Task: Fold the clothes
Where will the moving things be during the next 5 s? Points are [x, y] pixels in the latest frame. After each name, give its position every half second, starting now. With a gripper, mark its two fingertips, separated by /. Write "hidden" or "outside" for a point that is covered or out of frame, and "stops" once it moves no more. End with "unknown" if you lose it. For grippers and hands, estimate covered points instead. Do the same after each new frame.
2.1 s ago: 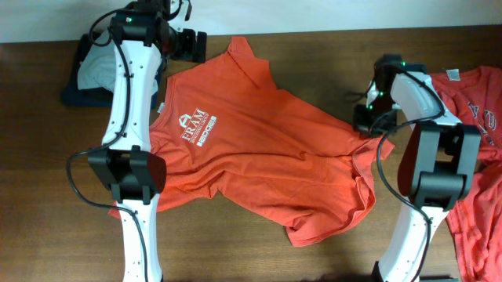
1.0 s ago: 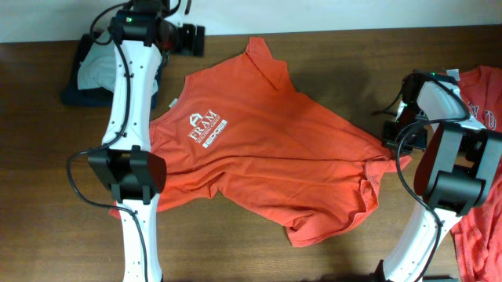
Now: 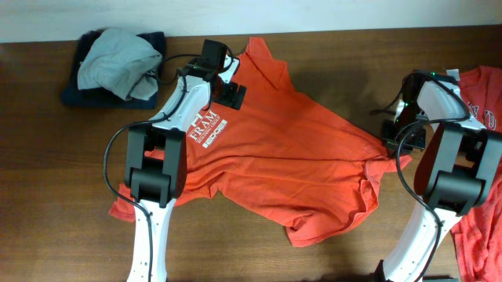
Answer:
orange T-shirt with white logo: [260, 150] [253, 149] [251, 148] [249, 148] [249, 148] [249, 148] [248, 147] [247, 146] [246, 146] [246, 146] [252, 141]
robot's left gripper: [210, 89]/[239, 99] [189, 86]/[220, 92] [182, 86]/[213, 91] [182, 86]/[213, 91] [182, 86]/[213, 91] [182, 87]/[212, 91] [181, 87]/[212, 91] [168, 88]/[199, 90] [167, 89]/[198, 91] [174, 67]/[207, 68] [181, 70]/[213, 69]
robot's right gripper: [388, 156]/[392, 157] [412, 172]/[417, 174] [357, 116]/[363, 118] [354, 133]/[361, 134] [410, 158]/[419, 160] [363, 127]/[371, 130] [350, 154]/[358, 156] [407, 171]/[419, 175] [386, 133]/[397, 136] [362, 140]/[369, 141] [374, 110]/[380, 111]

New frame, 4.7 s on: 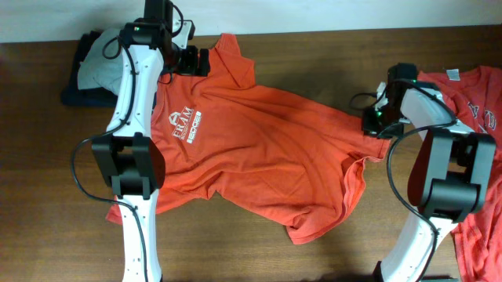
orange T-shirt with white logo: [246, 146] [256, 137] [259, 135] [259, 135] [259, 135] [259, 135] [259, 135] [259, 135] [259, 135] [260, 138] [262, 143]
robot's left gripper: [177, 69]/[210, 69] [185, 72]/[216, 72] [166, 50]/[207, 53] [109, 65]/[163, 61] [108, 90]/[161, 81] [131, 82]/[175, 73] [130, 80]/[175, 71] [131, 79]/[175, 69] [130, 78]/[174, 69] [125, 78]/[170, 68] [87, 85]/[131, 70]
robot's right gripper: [366, 133]/[372, 134] [381, 99]/[387, 100] [419, 49]/[435, 51] [438, 32]/[455, 37] [367, 172]/[377, 175] [326, 231]/[333, 235] [323, 222]/[337, 235] [320, 224]/[329, 232] [326, 222]/[326, 222] [354, 238]/[354, 239] [380, 235]/[380, 235]

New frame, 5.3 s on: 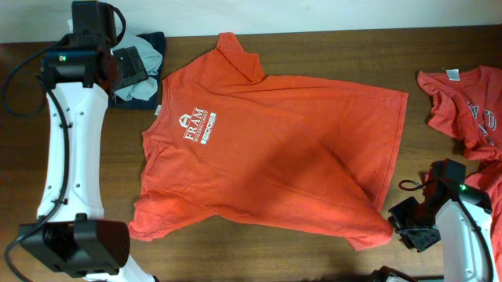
orange T-shirt with white logo: [263, 146] [263, 146] [263, 146] [263, 146] [263, 146] [263, 146] [263, 146] [264, 145] [270, 136] [275, 127] [277, 121]
robot's left gripper: [87, 86]/[130, 70] [85, 130]/[123, 109] [123, 159]/[156, 140] [133, 183]/[164, 163] [129, 201]/[159, 183] [126, 222]/[147, 212] [138, 227]/[149, 222] [148, 220]/[148, 220] [150, 172]/[150, 172] [145, 137]/[145, 137] [144, 116]/[144, 116]
robot's right gripper: [393, 229]/[400, 239] [379, 211]/[406, 243] [361, 226]/[385, 258] [359, 232]/[369, 242] [359, 234]/[368, 242] [359, 231]/[369, 241] [358, 230]/[369, 240] [366, 234]/[366, 235] [376, 217]/[376, 217] [383, 213]/[383, 213] [390, 193]/[390, 193]

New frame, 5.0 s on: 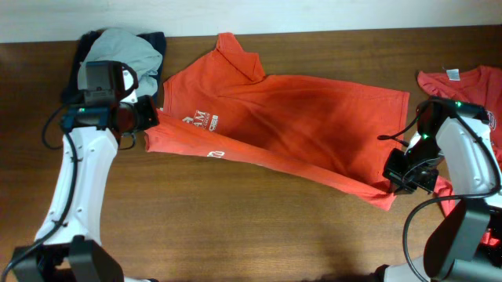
robot's left gripper: [144, 116]/[144, 116] [152, 112]/[152, 112] [154, 109]/[154, 109] [154, 101]/[154, 101] [145, 90]/[164, 86] [183, 106]/[183, 106] [189, 125]/[189, 125] stops
robot's right gripper: [390, 193]/[390, 193] [384, 178]/[385, 178] [382, 164]/[382, 164] [383, 152]/[383, 152] [374, 133]/[407, 143] [383, 153]/[384, 154] [359, 173]/[359, 173] [362, 167]/[379, 173] [367, 163]/[383, 171] [373, 168]/[374, 168] [377, 135]/[378, 135]

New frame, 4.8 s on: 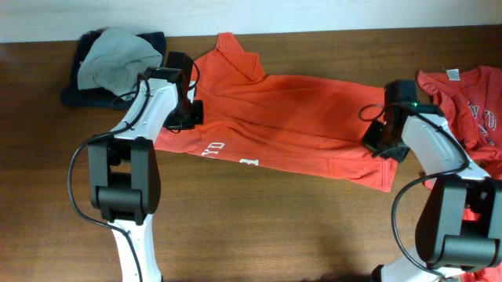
robot's left gripper: [189, 127]/[191, 127] [189, 127]/[191, 127] [191, 114]/[193, 114] [224, 107]/[224, 107] [230, 122]/[230, 122] [233, 132]/[233, 132] [240, 115]/[240, 115] [241, 95]/[241, 95] [188, 103]/[188, 103] [186, 125]/[186, 125] [183, 128]/[183, 128]
robot's right gripper: [376, 151]/[376, 151] [376, 117]/[390, 126] [359, 110]/[376, 111] [359, 142]/[359, 142] [361, 170]/[361, 170] [361, 169]/[362, 169] [362, 170]/[362, 170] [362, 170]/[362, 170] [338, 124]/[338, 123] [309, 137]/[309, 136] [320, 110]/[320, 110]

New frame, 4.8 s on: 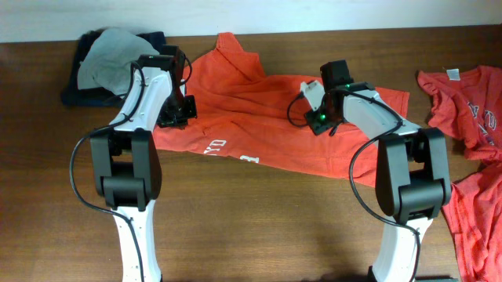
robot's left gripper: [183, 128]/[183, 128] [183, 127]/[183, 127] [187, 131]/[187, 131] [258, 132]/[258, 132] [264, 145]/[264, 145] stops
robot's right gripper: [314, 122]/[314, 122] [313, 119]/[313, 119] [309, 134]/[309, 134] [307, 130]/[308, 130] [306, 130]/[307, 130] [303, 133]/[303, 133] [301, 132]/[302, 132] [311, 129]/[311, 129] [331, 106]/[331, 106] [337, 126]/[337, 126] [331, 134]/[331, 134]

